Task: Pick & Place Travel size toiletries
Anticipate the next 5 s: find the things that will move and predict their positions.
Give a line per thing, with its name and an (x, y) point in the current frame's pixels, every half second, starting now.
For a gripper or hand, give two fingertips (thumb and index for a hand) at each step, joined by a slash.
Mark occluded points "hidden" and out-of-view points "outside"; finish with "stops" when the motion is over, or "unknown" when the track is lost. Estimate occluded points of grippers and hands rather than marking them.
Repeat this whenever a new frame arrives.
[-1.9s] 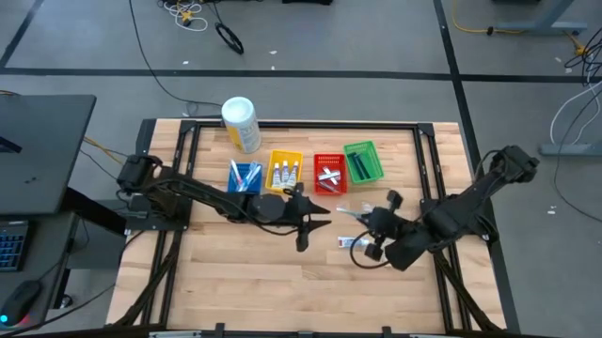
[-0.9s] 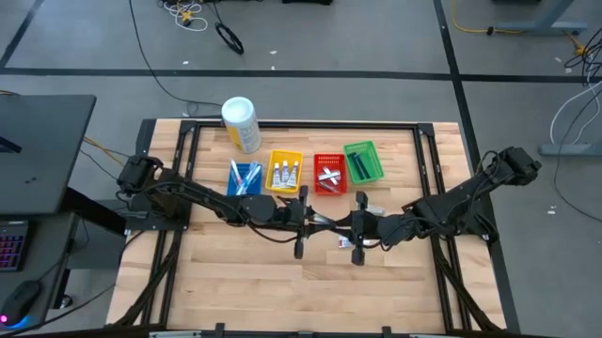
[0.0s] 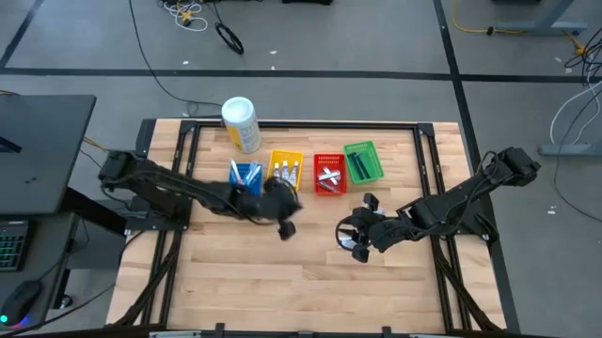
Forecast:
plastic-wrapped toothbrush: (280, 186) (242, 184) (241, 186) (242, 185) (245, 183) (248, 180) (251, 178) stops
small toothpaste tube: (353, 242) (353, 242) (353, 242) (353, 242) (353, 242) (353, 242) (353, 242) (352, 243) (350, 242) (340, 235) (323, 215)
robot's left gripper: (304, 206)/(304, 208) (261, 177)/(263, 178) (258, 182)/(260, 183) (256, 178)/(259, 181) (255, 181)/(262, 187) (286, 203)/(288, 213) (296, 212)/(298, 222) (298, 214)/(299, 224) (299, 215)/(302, 224) (298, 216)/(302, 223) (301, 212)/(306, 218)
robot's right gripper: (340, 229)/(341, 223) (339, 228)/(341, 222) (339, 228)/(340, 222) (339, 233)/(340, 226) (341, 245)/(341, 238) (357, 247)/(357, 240) (370, 245)/(371, 236) (367, 249)/(366, 240) (364, 247)/(364, 243) (350, 236)/(350, 232) (331, 216)/(332, 212)

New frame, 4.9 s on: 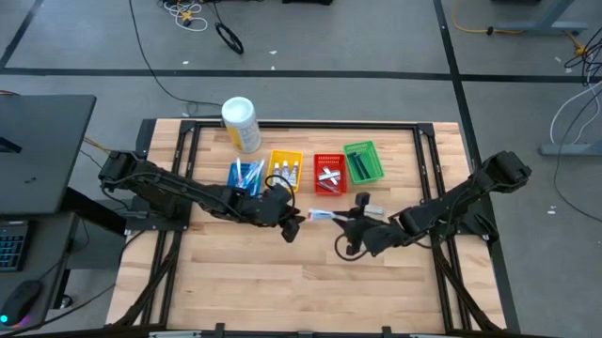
small toothpaste tube: (324, 215) (321, 214) (319, 213) (317, 212) (315, 208) (304, 194) hidden hidden hidden hidden hidden
robot's left gripper: (300, 212)/(305, 218) (303, 209)/(308, 215) (307, 206)/(312, 213) (308, 206)/(312, 212) (309, 208)/(310, 209) (304, 201)/(305, 201) (280, 167)/(281, 167) (284, 163)/(286, 165) (289, 166)/(295, 174) (300, 176)/(305, 184) (289, 185)/(293, 193)
robot's right gripper: (333, 217)/(334, 213) (330, 215)/(331, 211) (330, 215)/(331, 211) (328, 215)/(329, 211) (328, 214)/(328, 210) (329, 214)/(331, 206) (334, 214)/(336, 206) (346, 223)/(347, 214) (369, 217)/(372, 207) (374, 217)/(377, 207) (369, 215)/(370, 213)

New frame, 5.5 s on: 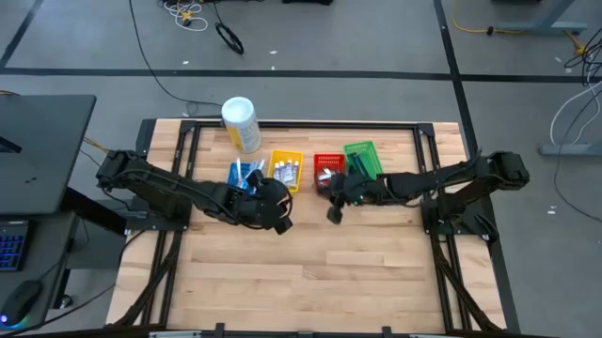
robot's left gripper: (287, 190)/(292, 198) (288, 190)/(293, 198) (285, 186)/(289, 195) (250, 178)/(253, 187) (242, 200)/(240, 210) (232, 197)/(231, 207) (236, 198)/(235, 207) stops
robot's right gripper: (319, 194)/(320, 192) (330, 175)/(332, 172) (327, 175)/(331, 167) (359, 207)/(358, 207) (385, 235)/(385, 235) (405, 236)/(405, 236) (393, 234)/(393, 234) (384, 223)/(384, 223) stops

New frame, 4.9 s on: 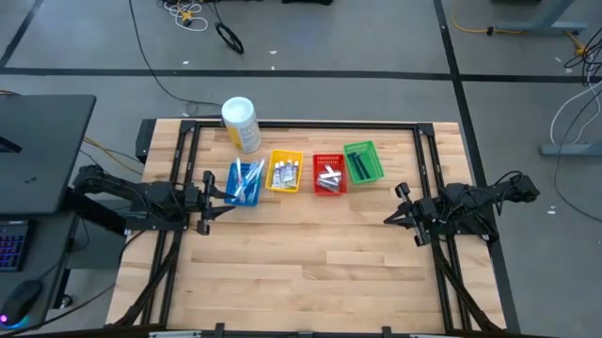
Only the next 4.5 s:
human hand: outside outside outside outside (27, 306)/(5, 289) (36, 303)/(24, 285) (31, 309)/(21, 292) stops

